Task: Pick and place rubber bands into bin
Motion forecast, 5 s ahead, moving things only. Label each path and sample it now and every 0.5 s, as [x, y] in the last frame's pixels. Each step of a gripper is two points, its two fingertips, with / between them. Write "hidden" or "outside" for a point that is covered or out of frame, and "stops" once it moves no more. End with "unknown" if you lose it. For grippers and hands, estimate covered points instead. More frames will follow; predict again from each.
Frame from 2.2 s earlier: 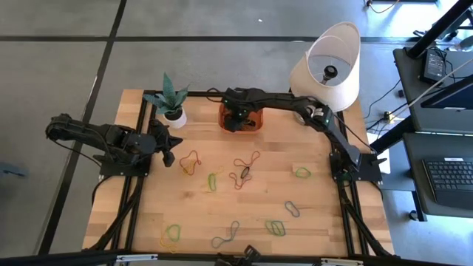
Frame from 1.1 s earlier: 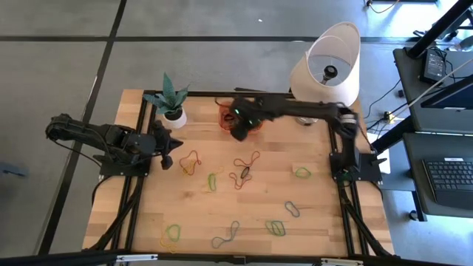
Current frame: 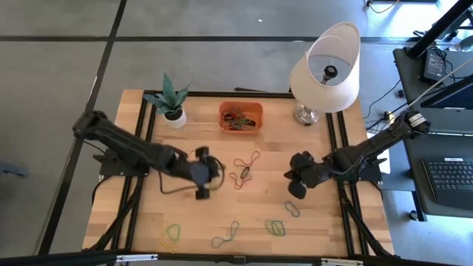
long blue rubber band: [225, 234] hidden hidden [225, 234] hidden hidden hidden hidden hidden hidden [238, 122]
robot's left gripper: [219, 175]/[219, 175] [226, 219]/[226, 219] [217, 240]/[216, 245] [216, 234]/[216, 236] [215, 214]/[215, 214] [221, 143]/[221, 143] [236, 108]/[236, 108] [240, 122]/[240, 123] [244, 112]/[243, 118] [239, 115]/[239, 115] [216, 159]/[216, 159]
robot's right gripper: [284, 176]/[284, 176] [286, 178]/[286, 178] [286, 178]/[286, 177] [286, 178]/[286, 177] [285, 178]/[285, 177] [280, 169]/[280, 169] [278, 157]/[278, 157] [278, 152]/[279, 152] [280, 148]/[280, 148] [280, 149]/[280, 148] [276, 156]/[276, 156]

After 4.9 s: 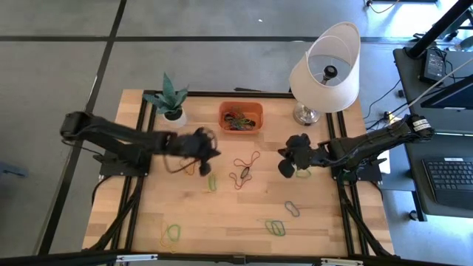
green rubber band: [303, 173] [303, 173] hidden hidden hidden hidden hidden hidden hidden hidden [237, 121]
robot's left gripper: [221, 153]/[221, 153] [203, 164]/[203, 164] [191, 163]/[191, 164] [186, 167]/[186, 167] [186, 167]/[186, 167] [190, 158]/[190, 158] [194, 149]/[194, 149] [194, 145]/[194, 146] [194, 146]/[194, 146] [193, 147]/[193, 147] [193, 149]/[193, 149]
robot's right gripper: [278, 152]/[278, 152] [287, 165]/[287, 165] [298, 178]/[301, 176] [297, 178]/[298, 177] [275, 162]/[275, 162] [246, 122]/[246, 122] [238, 118]/[238, 118] [239, 121]/[240, 119] [238, 119]/[241, 115] [243, 118]/[247, 113] [262, 155]/[263, 153]

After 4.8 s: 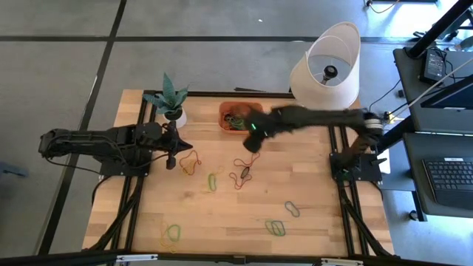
robot's left gripper: [193, 147]/[193, 147] [193, 160]/[192, 160] [192, 181]/[192, 181] [171, 210]/[171, 210] [156, 223]/[162, 226] [161, 228]/[162, 229] [165, 221]/[165, 221] [190, 193]/[190, 193] [220, 142]/[220, 142] [242, 111]/[242, 111] [245, 116]/[246, 117]
robot's right gripper: [253, 136]/[256, 133] [284, 181]/[285, 179] [287, 196]/[287, 196] [290, 198]/[289, 198] [288, 200]/[288, 199] [287, 200]/[287, 200] [287, 200]/[287, 200] [285, 200]/[285, 200] [282, 188]/[282, 188] [277, 169]/[278, 169] [276, 161]/[276, 161]

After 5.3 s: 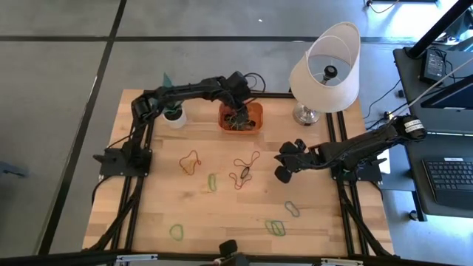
robot's left gripper: [247, 108]/[248, 113] [234, 110]/[236, 115] [235, 128]/[237, 131] [218, 174]/[218, 174] [195, 181]/[195, 181] [189, 184]/[189, 184] [188, 185]/[188, 185] [189, 182]/[189, 182] [189, 182]/[189, 182] [196, 174]/[196, 174] [200, 156]/[200, 156]
robot's right gripper: [277, 159]/[277, 159] [278, 167]/[278, 167] [281, 182]/[281, 182] [276, 186]/[276, 186] [269, 196]/[269, 196] [272, 212]/[274, 209] [270, 222]/[272, 216] [268, 225]/[270, 220] [269, 222]/[269, 221] [268, 199]/[268, 198] [247, 147]/[247, 147]

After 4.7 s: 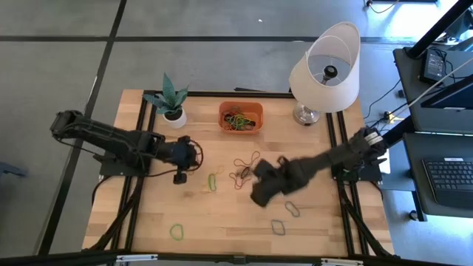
robot's left gripper: [198, 165]/[198, 165] [200, 149]/[200, 149] [203, 139]/[203, 139] [204, 133]/[204, 133] [204, 134]/[204, 134] [204, 134]/[204, 134] [202, 136]/[202, 136] [205, 152]/[205, 153] [227, 164]/[227, 165] [240, 182]/[239, 189] [240, 187]/[239, 189]
robot's right gripper: [263, 181]/[263, 181] [241, 127]/[241, 127] [247, 118]/[247, 118] [251, 111]/[252, 108] [249, 108]/[252, 103] [253, 114]/[255, 109] [254, 114]/[254, 113] [269, 149]/[269, 149] [291, 161]/[291, 161] [303, 161]/[303, 161] [303, 160]/[303, 160]

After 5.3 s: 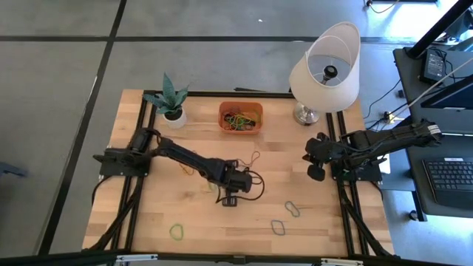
robot's left gripper: [237, 186]/[237, 186] [239, 149]/[239, 149] [243, 111]/[243, 111] [250, 115]/[250, 115] [250, 113]/[251, 118] [248, 113]/[250, 118] [241, 139]/[241, 139] [234, 162]/[234, 162] [204, 168]/[204, 168] [196, 169]/[196, 169] [195, 172]/[195, 172]
robot's right gripper: [303, 160]/[303, 159] [300, 156]/[300, 155] [298, 149]/[299, 149] [299, 142]/[299, 142] [299, 141]/[300, 141] [299, 142]/[300, 141] [299, 142]/[299, 141] [292, 153]/[292, 153] [286, 182]/[286, 182] [298, 207]/[301, 205] [293, 210]/[297, 206]

